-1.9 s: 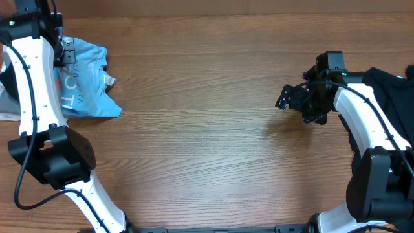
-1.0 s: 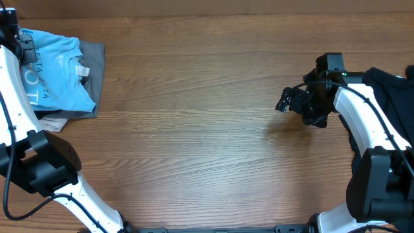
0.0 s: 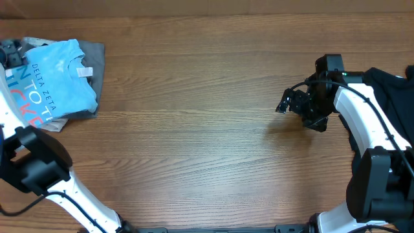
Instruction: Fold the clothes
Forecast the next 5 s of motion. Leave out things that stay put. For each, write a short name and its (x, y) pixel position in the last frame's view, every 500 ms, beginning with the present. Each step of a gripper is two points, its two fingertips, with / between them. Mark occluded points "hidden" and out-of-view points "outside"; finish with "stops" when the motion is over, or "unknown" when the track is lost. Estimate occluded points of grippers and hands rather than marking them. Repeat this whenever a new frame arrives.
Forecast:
robot's left gripper: outside/(19, 56) outside/(26, 13) (14, 83)/(71, 80) (71, 99)/(106, 94) (82, 101)/(106, 87) (91, 107)/(109, 89) (69, 121)/(103, 111) (51, 148)/(100, 138) (58, 156)/(105, 146) stops
robot's right gripper: (277, 111)/(303, 124) (290, 71)/(321, 83) (330, 117)/(371, 127) (325, 128)/(364, 137) (320, 116)/(359, 126) (320, 105)/(358, 115) (325, 103)/(364, 114) (327, 99)/(366, 110) (327, 99)/(366, 110) (327, 99)/(366, 110) (335, 109)/(375, 121)

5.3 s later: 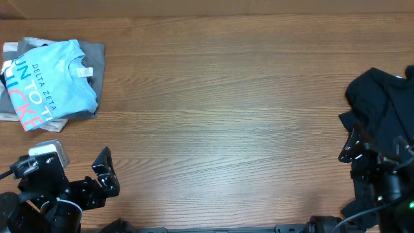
robot's left gripper: (60, 158)/(106, 148) (60, 158)/(106, 148) (60, 158)/(106, 148) (60, 158)/(106, 148) (60, 158)/(106, 148) (60, 158)/(106, 148) (60, 158)/(106, 148) (89, 129)/(129, 130) (125, 130)/(156, 134) (114, 138)/(146, 137) (112, 137)/(145, 136)
robot's right gripper: (355, 123)/(397, 137) (326, 121)/(362, 129) (308, 123)/(343, 125) (304, 127)/(340, 126) (295, 133)/(329, 129) stops

